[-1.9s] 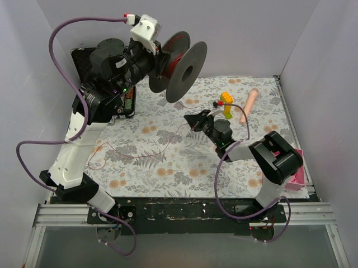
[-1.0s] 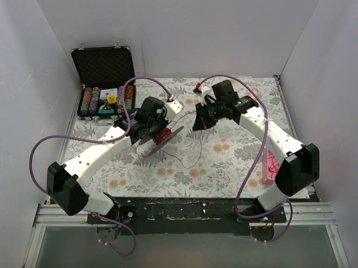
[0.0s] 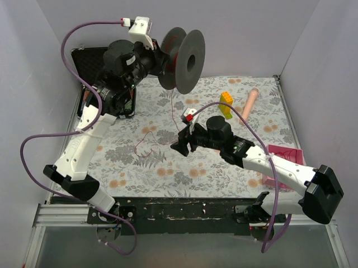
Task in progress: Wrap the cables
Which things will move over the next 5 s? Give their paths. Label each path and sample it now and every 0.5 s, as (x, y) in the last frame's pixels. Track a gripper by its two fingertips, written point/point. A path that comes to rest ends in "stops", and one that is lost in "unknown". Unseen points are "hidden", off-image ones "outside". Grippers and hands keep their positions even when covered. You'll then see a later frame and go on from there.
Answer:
dark grey spool: (182, 60) (175, 55) (171, 51) (171, 47) (172, 45) (172, 45) (173, 46) (174, 46) (164, 66) (140, 115) (145, 157)
thin red cable: (169, 106) (155, 102) (150, 102) (152, 95) (158, 89) (155, 89) (158, 90) (161, 91) (160, 98) (155, 117) (166, 131)
robot's left gripper: (168, 54)/(169, 55) (162, 39)/(163, 39) (155, 36)/(157, 37) (155, 30)/(156, 31) (156, 29)/(158, 30) (157, 29)/(158, 30) (157, 29)/(159, 30) (158, 30)/(159, 31) (154, 37)/(155, 38) (123, 101)/(124, 102) (147, 145)/(147, 146)
robot's right gripper: (170, 146)/(178, 134) (175, 144)/(182, 130) (154, 136)/(157, 123) (157, 146)/(159, 137) (168, 140)/(173, 139) (160, 127)/(165, 127) (167, 123)/(171, 132) (172, 120)/(173, 131) (172, 122)/(172, 122) (199, 87)/(199, 87) (214, 53)/(214, 53)

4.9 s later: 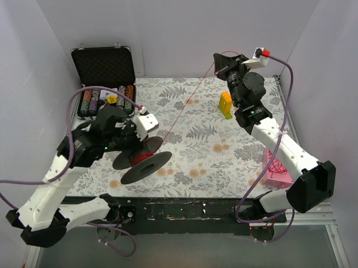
dark grey spool: (142, 160) (163, 142) (167, 99) (165, 65) (166, 77) (169, 115) (173, 121) (174, 99) (170, 77) (174, 89) (174, 113)
thin red cable: (164, 134) (179, 115) (170, 100) (165, 89) (168, 92) (173, 112) (175, 116) (174, 98) (169, 75) (173, 85) (174, 109)
robot's left gripper: (143, 145)/(144, 146) (161, 129)/(162, 130) (168, 94)/(169, 94) (151, 47)/(153, 46) (155, 47)/(156, 47) (158, 114)/(159, 115) (168, 113)/(169, 113) (165, 92)/(166, 93) (157, 67)/(159, 68) (168, 77)/(169, 78) (171, 105)/(172, 106)
robot's right gripper: (216, 54)/(216, 54) (196, 46)/(196, 46) (158, 78)/(158, 78) (157, 124)/(157, 124) (185, 120)/(185, 120) (205, 96)/(205, 96) (181, 103)/(181, 103) (164, 108)/(169, 107) (164, 132)/(173, 127) (183, 111)/(196, 96) (187, 114)/(193, 101)

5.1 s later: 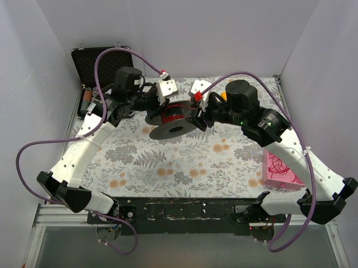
dark grey spool: (173, 119) (175, 124) (177, 128) (178, 129) (179, 131) (182, 128) (178, 109) (177, 85) (174, 98) (165, 136) (175, 131)
thin red cable: (174, 116) (176, 119) (178, 122) (179, 123) (180, 124) (182, 123) (174, 120) (170, 109) (172, 113) (170, 134) (178, 134)
robot's left gripper: (172, 108)/(172, 109) (173, 112)/(173, 113) (174, 116)/(174, 117) (174, 121)/(174, 123) (174, 122)/(174, 123) (177, 115)/(177, 116) (171, 103)/(172, 104) (165, 66)/(166, 67) (166, 72)/(167, 73) (161, 125)/(162, 126) (163, 125)/(163, 127)
robot's right gripper: (185, 119)/(190, 106) (185, 112)/(189, 103) (203, 110)/(210, 98) (206, 129)/(209, 115) (202, 124)/(202, 123) (208, 114)/(208, 114) (195, 112)/(195, 112) (161, 156)/(161, 156) (188, 137)/(188, 137) (200, 133)/(200, 133) (193, 134)/(193, 134)

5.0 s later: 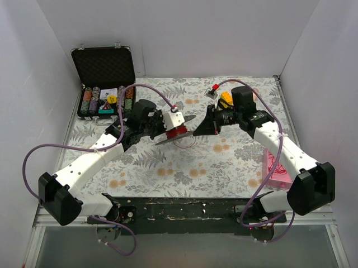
dark grey spool: (176, 131) (176, 127) (175, 125) (175, 120) (174, 112) (176, 114) (182, 119) (180, 122) (177, 83) (175, 66) (174, 66)
thin red cable: (178, 133) (176, 128) (175, 126) (174, 120) (173, 112) (176, 117) (183, 131) (172, 134) (174, 90) (164, 82) (165, 79)
robot's left gripper: (163, 125)/(163, 126) (164, 128)/(165, 128) (165, 131)/(166, 131) (163, 121)/(164, 121) (162, 116)/(163, 116) (163, 115)/(164, 115) (169, 123)/(170, 123) (168, 125)/(168, 125) (162, 82)/(163, 82) (154, 56)/(155, 57) (155, 56)/(156, 57)
robot's right gripper: (193, 133)/(193, 133) (177, 123)/(177, 123) (171, 119)/(171, 119) (164, 133)/(168, 132) (166, 146)/(174, 142) (185, 161)/(195, 155) (207, 145)/(217, 141) (191, 174)/(200, 164) (184, 159)/(195, 145) (183, 139)/(193, 127) (170, 132)/(176, 122)

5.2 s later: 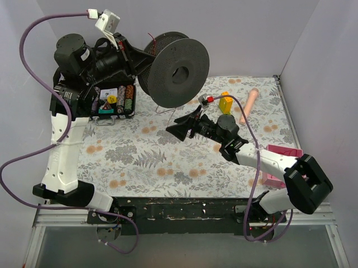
dark grey spool: (173, 69) (173, 88) (174, 80) (174, 77) (171, 93) (167, 114) (168, 138) (171, 151) (173, 146) (178, 153) (176, 151)
thin red cable: (167, 79) (167, 97) (167, 90) (167, 85) (169, 98) (169, 115) (170, 136) (174, 149) (175, 145) (179, 153) (177, 151)
robot's left gripper: (156, 56)/(156, 57) (160, 72)/(161, 72) (159, 65)/(160, 65) (158, 61)/(159, 61) (157, 59)/(158, 59) (159, 100)/(160, 101) (162, 130)/(163, 131) (169, 139)/(169, 139) (168, 137)/(172, 137) (165, 127)/(173, 131) (169, 117)/(175, 121)
robot's right gripper: (167, 127)/(174, 120) (168, 130)/(177, 124) (165, 127)/(172, 122) (155, 128)/(161, 126) (158, 129)/(158, 129) (185, 128)/(185, 128) (193, 136)/(193, 136) (191, 139)/(191, 139) (190, 132)/(190, 132) (188, 132)/(188, 132) (185, 127)/(185, 127)

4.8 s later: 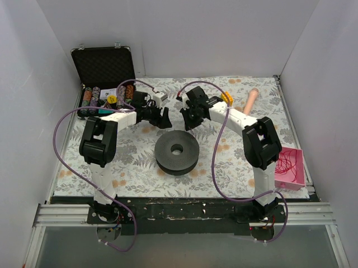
robot's left gripper: (165, 122)/(172, 126) (175, 117)/(179, 121) (178, 117)/(181, 120) (179, 121)/(182, 124) (180, 120)/(182, 125) (181, 117)/(183, 121) (182, 121)/(183, 122) (180, 124)/(180, 124) stops
robot's right gripper: (186, 129)/(186, 129) (182, 125)/(182, 125) (182, 128)/(182, 128) (181, 127)/(181, 127) (183, 125)/(183, 125) (182, 124)/(182, 124) (182, 124)/(182, 124) (186, 125)/(190, 121) (187, 127)/(193, 125) (188, 126)/(190, 126) (189, 128)/(189, 128)

